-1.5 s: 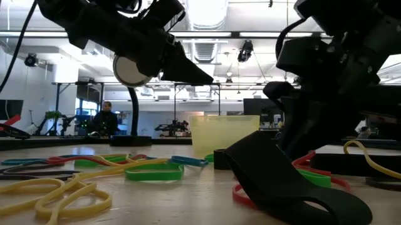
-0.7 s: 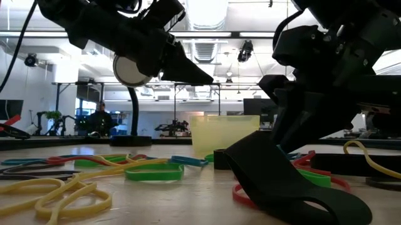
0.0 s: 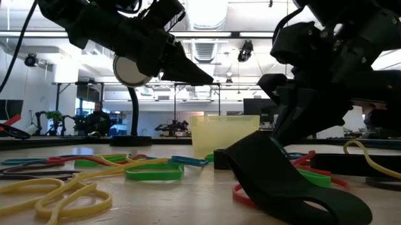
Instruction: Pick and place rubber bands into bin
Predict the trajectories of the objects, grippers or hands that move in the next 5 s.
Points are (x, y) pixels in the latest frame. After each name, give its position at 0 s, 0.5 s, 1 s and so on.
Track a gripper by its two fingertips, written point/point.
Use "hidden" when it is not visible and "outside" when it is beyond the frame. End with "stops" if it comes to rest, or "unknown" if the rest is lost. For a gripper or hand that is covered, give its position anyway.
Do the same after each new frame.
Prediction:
thin blue rubber band: (285, 152) (257, 112) (228, 72) (220, 72) (219, 122) hidden hidden hidden hidden hidden hidden
small black rubber band: (227, 159) (227, 159) (227, 159) (227, 159) (227, 159) (227, 159) (227, 159) (227, 159) (227, 159) (228, 148) (234, 95)
robot's left gripper: (209, 80)/(210, 82) (207, 83)/(208, 84) (205, 87)/(206, 89) (204, 89)/(205, 91) (204, 89)/(205, 91) (202, 91)/(203, 93) (186, 95)/(178, 94) (219, 87)/(211, 85) (237, 143)/(230, 146) (223, 157)/(220, 159) (233, 111)/(233, 111)
robot's right gripper: (271, 147)/(271, 147) (250, 106)/(250, 106) (239, 30)/(239, 30) (228, 38)/(228, 38) (222, 98)/(222, 97) (222, 85)/(222, 85) (257, 89)/(253, 91) (279, 109)/(277, 108) (284, 117)/(282, 117) stops

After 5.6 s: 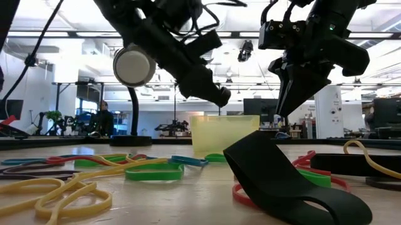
small black rubber band: (222, 97) (229, 117) (217, 145) stops
green rubber band: (224, 158) (224, 158) (224, 158) (224, 158) (224, 158) (225, 153) (226, 127) (227, 102) (226, 96) hidden hidden
robot's left gripper: (223, 102)/(223, 102) (220, 105)/(221, 107) (208, 87)/(208, 88) (193, 59)/(190, 58) (180, 72)/(176, 70) (178, 74)/(174, 73) (177, 74)/(173, 72) (176, 74)/(172, 73) (174, 78)/(169, 77) (166, 88)/(159, 86) (153, 105)/(146, 104)
robot's right gripper: (282, 116)/(279, 115) (279, 115)/(276, 115) (294, 118)/(291, 119) (270, 139)/(265, 138) (266, 153)/(262, 152) (257, 156)/(252, 154) (255, 162)/(254, 161) (247, 117)/(247, 117) (233, 88)/(233, 88) (230, 103)/(230, 102) (230, 103)/(229, 102)

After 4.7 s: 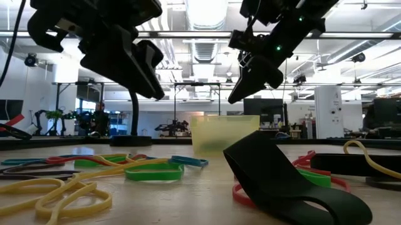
green rubber band: (101, 161) (101, 161) (101, 161) (101, 161) (101, 161) (103, 161) (105, 161) (108, 161) (112, 161) stops
robot's left gripper: (160, 96)/(153, 95) (137, 121)/(129, 122) (140, 140)/(135, 142) (134, 153)/(129, 155) (132, 155)/(131, 155) (138, 143)/(138, 143) (134, 154)/(134, 154) (138, 155)/(135, 156) (143, 148)/(136, 151) (144, 151)/(137, 155) (137, 155)/(137, 155)

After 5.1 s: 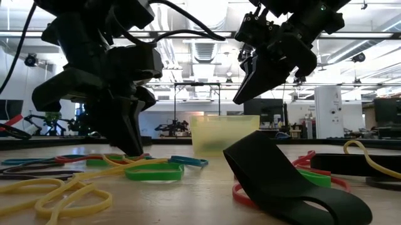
green rubber band: (112, 161) (112, 160) (112, 160) (112, 161) (114, 160) (121, 158) (123, 159) (123, 159) (123, 159) (127, 152) (143, 118)
thin red rubber band: (103, 158) (103, 158) (103, 158) (103, 159) (103, 158) (102, 157) (103, 157) (103, 157) (104, 157) (107, 154) (120, 142)
thin yellow rubber band: (122, 164) (122, 164) (122, 164) (121, 163) (120, 163) (120, 162) (120, 162) (120, 162) (120, 162) (119, 159) (116, 150)
long teal rubber band: (50, 160) (50, 160) (50, 160) (50, 160) (50, 160) (50, 160) (50, 160) (50, 160) (50, 160) (55, 159) (76, 155)
robot's left gripper: (138, 155)/(137, 155) (142, 136)/(142, 136) (133, 149)/(130, 150) (135, 155)/(129, 156) (140, 148)/(135, 149) (138, 159)/(134, 161) (145, 145)/(141, 147) (138, 151)/(134, 153) (135, 161)/(134, 161) (144, 144)/(144, 144) (165, 88)/(165, 88)

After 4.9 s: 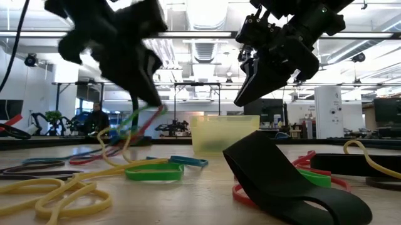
green rubber band: (142, 121) (149, 107) (156, 92) (167, 83) (189, 95) (212, 108) hidden hidden hidden hidden hidden
thin red rubber band: (311, 162) (311, 162) (311, 162) (311, 162) (311, 162) (311, 162) (311, 162) (311, 162) (313, 162) (319, 158) (312, 145)
thin red rubber band: (120, 141) (120, 147) (120, 153) (120, 157) stops
thin yellow rubber band: (117, 149) (113, 154) (109, 160) (107, 164) stops
long teal rubber band: (74, 154) (82, 156) (91, 158) (97, 159) stops
robot's left gripper: (158, 104)/(158, 104) (146, 98)/(146, 98) (100, 119)/(100, 119) (182, 72)/(182, 72) (204, 82)/(204, 82) (215, 98)/(215, 98) (215, 96)/(216, 98) (194, 86)/(192, 87) (190, 84)/(187, 84) (182, 95)/(179, 96) (180, 98)/(177, 99)
robot's right gripper: (237, 106)/(236, 105) (237, 106)/(236, 105) (237, 106)/(236, 105) (237, 106)/(236, 105) (249, 104)/(247, 104) (274, 113)/(272, 113) (275, 115)/(273, 115) (310, 123)/(306, 125) (330, 151)/(325, 152) (320, 159)/(317, 159) (310, 146)/(310, 146)

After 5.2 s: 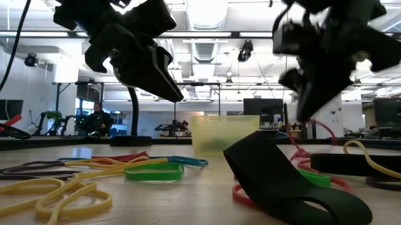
thin red rubber band: (309, 141) (274, 93) (239, 45) (231, 91) (226, 117) (224, 129) (223, 134) stops
thin red rubber band: (120, 157) (120, 157) (120, 157) (120, 157) (120, 157) (120, 157) (120, 157) (120, 157) (120, 157) (120, 157) (165, 120)
robot's left gripper: (180, 98)/(177, 99) (181, 97)/(178, 98) (185, 93)/(183, 93) (184, 94)/(181, 94) (184, 94)/(181, 94) (175, 103)/(172, 103) (144, 125)/(139, 125) (139, 138)/(133, 139) (143, 155)/(138, 158) (143, 157)/(143, 158) (176, 98)/(176, 98)
robot's right gripper: (299, 121)/(299, 121) (284, 40)/(284, 40) (244, 21)/(244, 21) (228, 70)/(228, 70) (227, 102)/(227, 100) (229, 94)/(229, 90) (233, 93)/(232, 89) (237, 88)/(235, 85) (236, 88)/(235, 85) (237, 88)/(236, 85) (247, 97)/(246, 94)

